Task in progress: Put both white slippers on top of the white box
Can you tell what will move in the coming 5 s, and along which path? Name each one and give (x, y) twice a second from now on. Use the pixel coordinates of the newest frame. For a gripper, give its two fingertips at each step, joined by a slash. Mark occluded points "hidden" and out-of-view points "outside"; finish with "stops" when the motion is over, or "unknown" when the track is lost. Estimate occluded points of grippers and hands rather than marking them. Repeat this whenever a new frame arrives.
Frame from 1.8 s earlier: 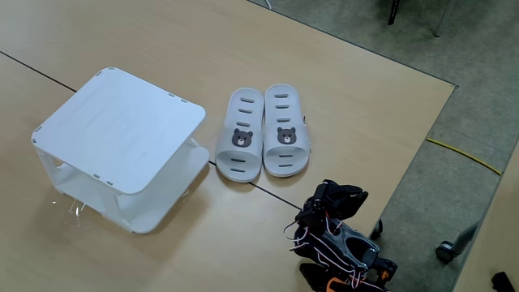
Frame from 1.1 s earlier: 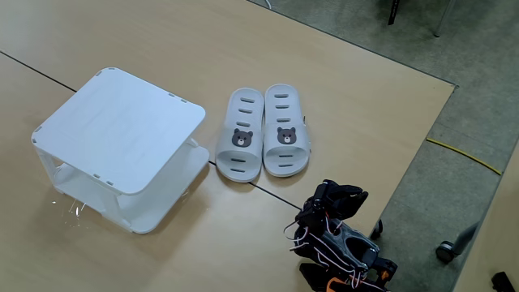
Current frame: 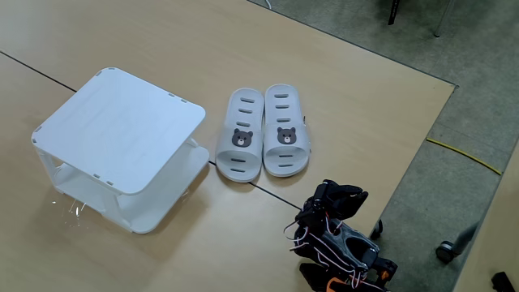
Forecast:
white slipper with bear face: (241, 135) (241, 135) (241, 135) (241, 135) (241, 135) (241, 135) (241, 135) (242, 132) (243, 130) (242, 106) (227, 78)
black robot gripper: (362, 190)/(368, 193) (320, 155)/(320, 157) (283, 130)/(278, 132) (267, 147)/(264, 154) (251, 164)/(251, 175) (243, 154)/(243, 168) (238, 137)/(236, 154) (242, 131)/(241, 147) (247, 124)/(246, 141) (248, 97)/(247, 111) (235, 67)/(234, 80)

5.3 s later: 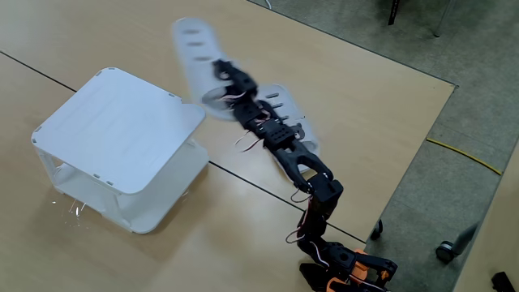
white slipper with bear face: (206, 70) (130, 133) (100, 141) (97, 133) (101, 144) stops
black robot gripper: (217, 61)/(217, 74) (147, 118)/(148, 130) (117, 127)/(124, 142) (110, 119)/(118, 136) (109, 121)/(118, 144) (118, 129)/(127, 154) (127, 125)/(133, 151) (169, 115)/(169, 133) (243, 118)/(240, 122) (275, 145)/(272, 152) (304, 148)/(298, 163)

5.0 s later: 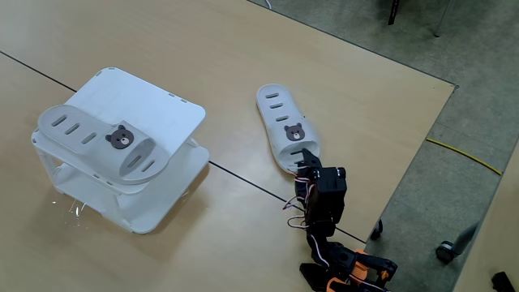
white slipper with bear face: (288, 129) (284, 128) (281, 125) (281, 106) (276, 61) (243, 56) (207, 64) (170, 82) (144, 88) (141, 98) (146, 106)
black robot gripper: (304, 148)/(298, 163) (292, 130)/(287, 145) (282, 114)/(279, 130) (281, 99)/(279, 113) (278, 54)/(276, 67) (251, 54)/(250, 67) (217, 62)/(218, 75) (179, 75)/(182, 89) (154, 81)/(159, 96) (149, 88)/(155, 106) (153, 96)/(160, 117)

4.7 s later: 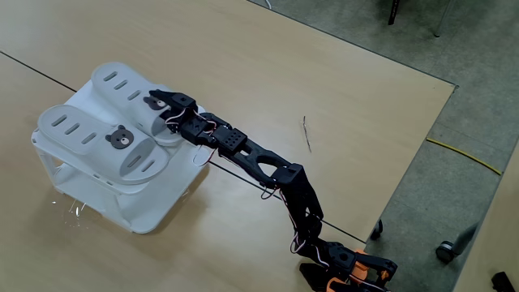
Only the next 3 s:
white slipper with bear face: (143, 104) (149, 108) (152, 110) stops
black robot gripper: (149, 92)/(156, 112) (156, 98)/(163, 121) (160, 101)/(168, 126) (167, 103)/(173, 126) (192, 101)/(193, 114) (250, 117)/(246, 118) (326, 162)/(326, 163)

